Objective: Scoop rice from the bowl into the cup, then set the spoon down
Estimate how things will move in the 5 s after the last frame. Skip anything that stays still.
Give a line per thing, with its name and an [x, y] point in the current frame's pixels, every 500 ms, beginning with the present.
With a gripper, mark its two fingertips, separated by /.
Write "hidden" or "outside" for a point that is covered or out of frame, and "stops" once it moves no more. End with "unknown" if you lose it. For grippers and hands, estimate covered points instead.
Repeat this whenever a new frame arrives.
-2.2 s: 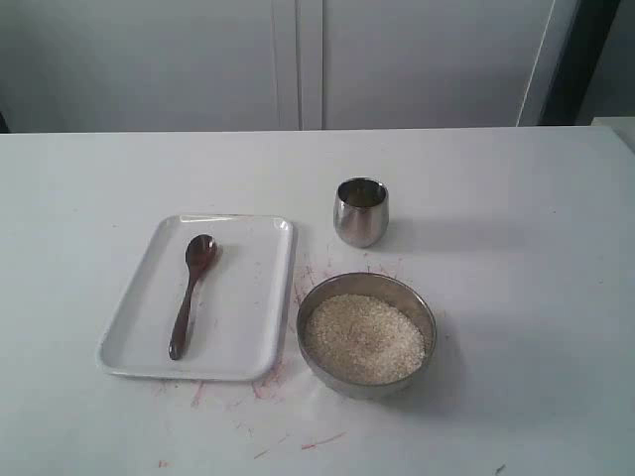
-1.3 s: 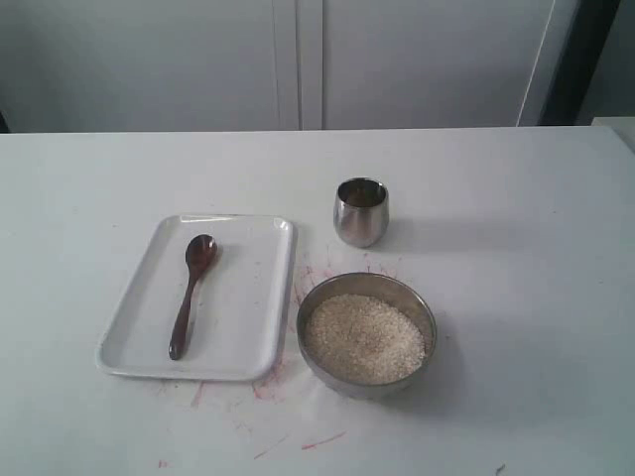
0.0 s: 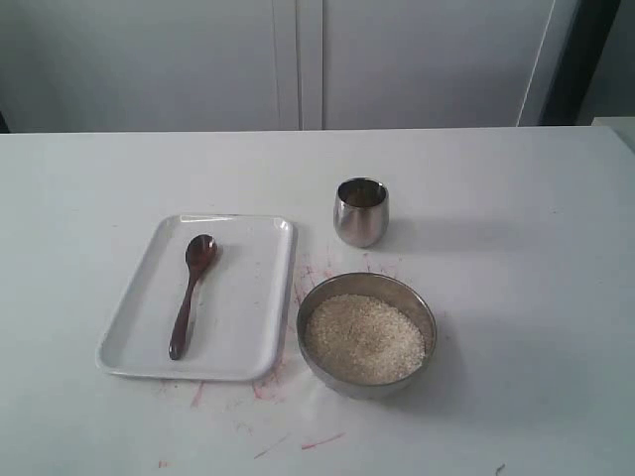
robot's right gripper: outside outside outside outside outside outside outside outside outside [182, 6]/[182, 6] [119, 151]/[119, 151]

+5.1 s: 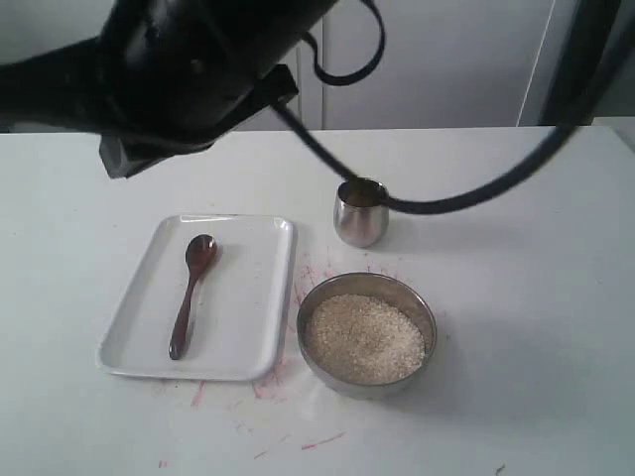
robot's right gripper: [115, 166]/[115, 166] [160, 276]/[160, 276] [134, 286]/[135, 285] [186, 308]/[186, 308] [151, 337]/[194, 331] [153, 327]/[194, 322] [155, 326]/[195, 321] [163, 334]/[200, 328] [168, 334]/[197, 330] [172, 335]/[194, 331] [178, 336]/[195, 332]

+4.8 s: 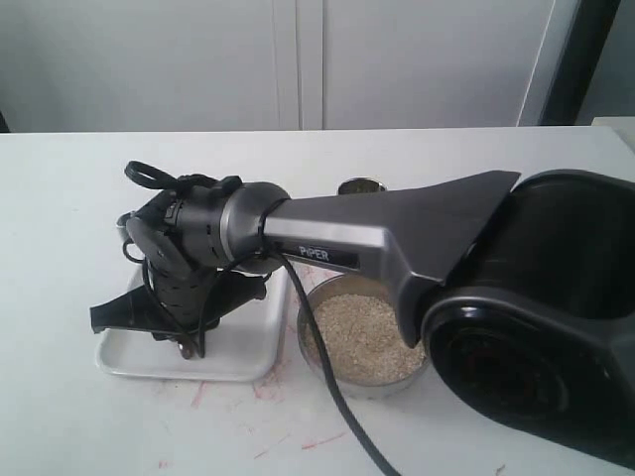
dark brown wooden spoon: [190, 292] hidden hidden [240, 96] [275, 77] [360, 156] [421, 239] [465, 298] hidden hidden hidden
robot's right gripper: [176, 336]/[194, 332] [184, 298]/[201, 292] [238, 233]/[253, 221] [270, 176]/[285, 161] [315, 123]/[330, 105] [417, 186]/[429, 164] [493, 303]/[497, 278] [544, 295]/[541, 270] [533, 254]/[522, 233] [498, 264]/[485, 245] [499, 280]/[486, 260]

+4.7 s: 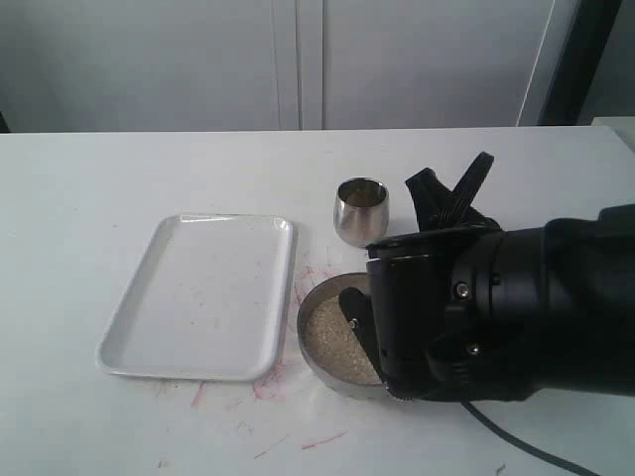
dark brown wooden spoon: hidden hidden hidden hidden hidden hidden [407, 389] [413, 380] [417, 379] [419, 381] [429, 376]
robot's right gripper: [498, 273]/[485, 253] [500, 290]/[488, 270] [488, 316]/[478, 294] [488, 354]/[483, 330] [478, 397]/[479, 372] [473, 415]/[479, 391] [461, 435]/[469, 412] [458, 432]/[469, 410] [460, 412]/[474, 393] [455, 427]/[470, 410] [458, 427]/[475, 412]

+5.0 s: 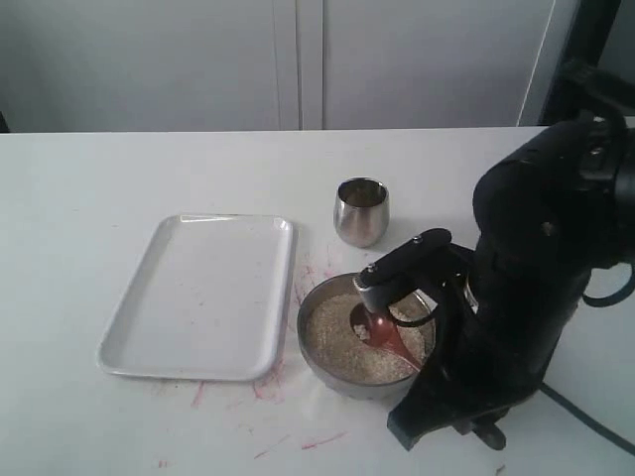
dark brown wooden spoon: [429, 376] [408, 323] [420, 264] [422, 232] [421, 213] [424, 192] [424, 192] [424, 189] [423, 179] [422, 175] [332, 133]
robot's right gripper: [458, 427]/[475, 412] [439, 379]/[457, 366] [437, 305]/[455, 295] [450, 279]/[467, 271] [415, 243]/[431, 237] [437, 223]/[451, 217] [453, 212]/[466, 203] [445, 221]/[455, 211] [453, 204]/[460, 191] [463, 195]/[468, 181] [341, 174]/[356, 173]

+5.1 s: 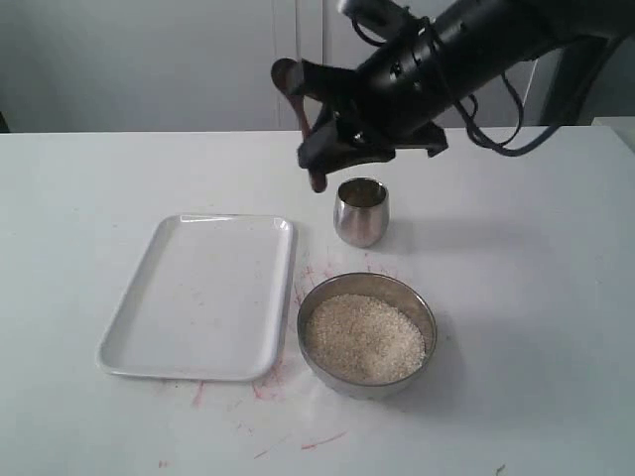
dark brown wooden spoon: [302, 119] [229, 100] [173, 148] [169, 210] [184, 249] [195, 276] [199, 284] stops
robot's right gripper: [299, 161]/[314, 167] [217, 133]/[234, 146] [144, 197]/[162, 209] [142, 249]/[160, 259] [165, 291]/[181, 299] [177, 317]/[193, 323] [180, 317]/[196, 324] [180, 317]/[197, 324] [178, 316]/[199, 325] [165, 300]/[195, 313] [128, 230]/[161, 245]

